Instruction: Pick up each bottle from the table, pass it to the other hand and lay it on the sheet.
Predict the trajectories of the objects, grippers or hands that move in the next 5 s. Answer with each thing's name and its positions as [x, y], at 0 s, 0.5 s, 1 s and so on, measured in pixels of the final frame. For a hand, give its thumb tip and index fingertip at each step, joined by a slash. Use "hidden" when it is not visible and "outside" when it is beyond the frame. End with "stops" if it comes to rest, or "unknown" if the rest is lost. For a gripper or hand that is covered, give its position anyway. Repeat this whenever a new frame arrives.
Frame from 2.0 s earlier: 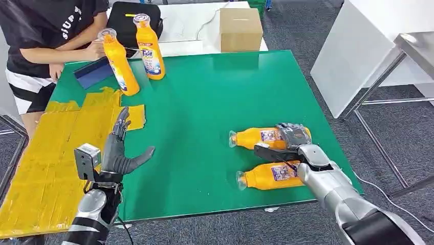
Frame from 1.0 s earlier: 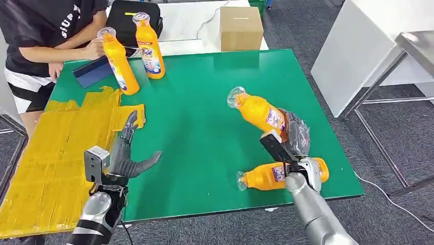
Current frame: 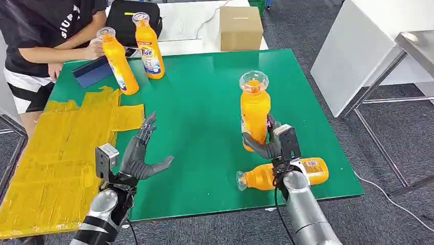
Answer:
orange detergent bottle: [256, 115] [211, 128] [189, 137] [178, 145] [178, 146] [165, 140] [134, 126] [105, 125] [92, 143] [96, 147] [102, 145]
left robot hand: [173, 158]/[155, 114] [183, 158]/[171, 113] [188, 155]/[175, 112] [190, 153]/[181, 110] [189, 151]/[183, 117] [178, 146]/[169, 116] [149, 136]/[132, 106] [123, 136]/[115, 106] [111, 152]/[117, 123] [116, 154]/[118, 125] [122, 149]/[116, 112]
right robot hand: [243, 134]/[268, 116] [205, 151]/[224, 127] [187, 161]/[203, 134] [176, 169]/[192, 141] [174, 169]/[191, 143] [182, 168]/[197, 137] [206, 167]/[211, 122] [228, 164]/[226, 110] [229, 165]/[233, 104] [221, 167]/[232, 106] [219, 167]/[229, 110]

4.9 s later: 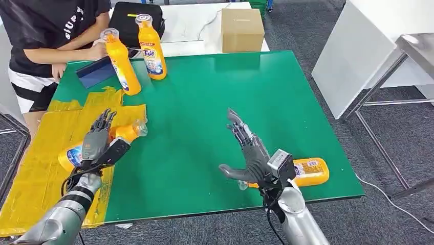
orange detergent bottle: [101, 145] [106, 143] [119, 135] [119, 132] [114, 111] [109, 89] [109, 72] [130, 69] [146, 67] stops
orange detergent bottle: [285, 174] [285, 174] [285, 174] [285, 174] [285, 174] [285, 174] [284, 174] [282, 171] [279, 169] [270, 163] [269, 157]
left robot hand: [122, 149]/[116, 112] [127, 149]/[121, 113] [141, 151]/[138, 117] [135, 150]/[136, 118] [141, 158]/[133, 123] [146, 166]/[130, 129] [152, 172]/[129, 134] [158, 172]/[135, 132] [163, 171]/[141, 131] [165, 168]/[143, 128] [164, 167]/[142, 127]
right robot hand: [220, 167]/[229, 109] [219, 167]/[229, 112] [221, 165]/[233, 112] [227, 166]/[238, 115] [252, 172]/[260, 126] [278, 177]/[283, 138] [298, 181]/[301, 147] [295, 179]/[298, 146] [291, 176]/[292, 144] [281, 172]/[279, 140] [281, 170]/[278, 143]
human hand on the left: [106, 43]/[110, 50] [105, 42]/[110, 50] [100, 52]/[103, 60] [87, 97]/[85, 108] [96, 94]/[100, 105] [106, 91]/[115, 102] [113, 86]/[124, 96] [109, 72]/[112, 81] [106, 58]/[102, 67] [102, 47]/[104, 54] [104, 44]/[108, 52]
human hand on the right: [64, 73]/[58, 81] [63, 73]/[57, 81] [62, 71]/[56, 80] [61, 71]/[54, 78] [61, 68]/[54, 76] [62, 66]/[55, 74] [63, 64]/[55, 72] [61, 68]/[55, 76] [60, 72]/[54, 80] [61, 75]/[55, 84] [62, 75]/[56, 84]

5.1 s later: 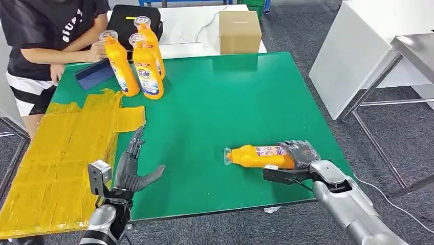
orange detergent bottle: [269, 156] [269, 156] [245, 140] [222, 124] [203, 129] [195, 132] [194, 133] [194, 133] [191, 129] [189, 125] [185, 125]
left robot hand: [164, 167]/[142, 127] [164, 166]/[143, 126] [180, 176]/[168, 129] [185, 151]/[179, 103] [186, 141]/[181, 96] [187, 138]/[182, 93] [187, 138]/[183, 94] [188, 140]/[183, 95] [190, 144]/[183, 99] [192, 148]/[183, 103] [192, 149]/[187, 103]
right robot hand: [281, 170]/[278, 143] [281, 169]/[278, 143] [253, 158]/[258, 133] [212, 154]/[236, 136] [191, 159]/[218, 140] [182, 161]/[210, 142] [181, 163]/[209, 143] [181, 162]/[208, 142] [184, 155]/[205, 133] [187, 148]/[203, 123] [187, 148]/[198, 119]

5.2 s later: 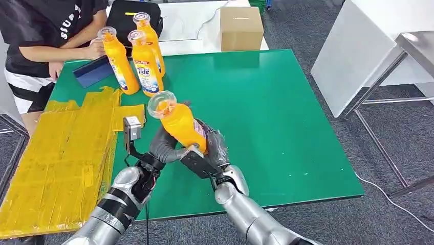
orange detergent bottle: [183, 127] [174, 134] [173, 135] [173, 135] [153, 131] [101, 119] [92, 128] [95, 143] [104, 141] [114, 136] [119, 134]
left robot hand: [192, 149]/[189, 102] [194, 150]/[185, 106] [192, 150]/[186, 113] [192, 150]/[187, 122] [169, 145]/[166, 117] [109, 134]/[112, 105] [100, 141]/[104, 114] [103, 153]/[108, 128] [115, 151]/[111, 122] [130, 146]/[114, 112] [134, 149]/[116, 116]
right robot hand: [186, 149]/[196, 119] [181, 157]/[189, 127] [180, 157]/[188, 128] [180, 158]/[189, 129] [189, 159]/[200, 125] [212, 160]/[228, 115] [219, 160]/[236, 113] [222, 160]/[238, 112] stops

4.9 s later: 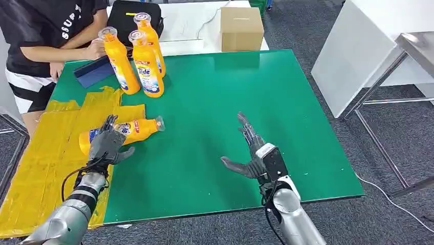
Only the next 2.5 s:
orange detergent bottle: [119, 134] [119, 134] [119, 135] [119, 135] [118, 136] [108, 127]
left robot hand: [134, 149]/[116, 116] [134, 148]/[115, 115] [138, 145]/[109, 105] [153, 153]/[120, 101] [162, 187]/[151, 132] [156, 193]/[149, 139]
right robot hand: [221, 158]/[239, 113] [221, 158]/[239, 114] [227, 162]/[248, 117] [236, 170]/[262, 122] [234, 172]/[259, 124] [233, 174]/[255, 126]
human hand on the left: [104, 41]/[108, 48] [103, 39]/[107, 46] [80, 49]/[83, 57] [72, 89]/[73, 99] [97, 118]/[93, 131] [91, 109]/[85, 131]

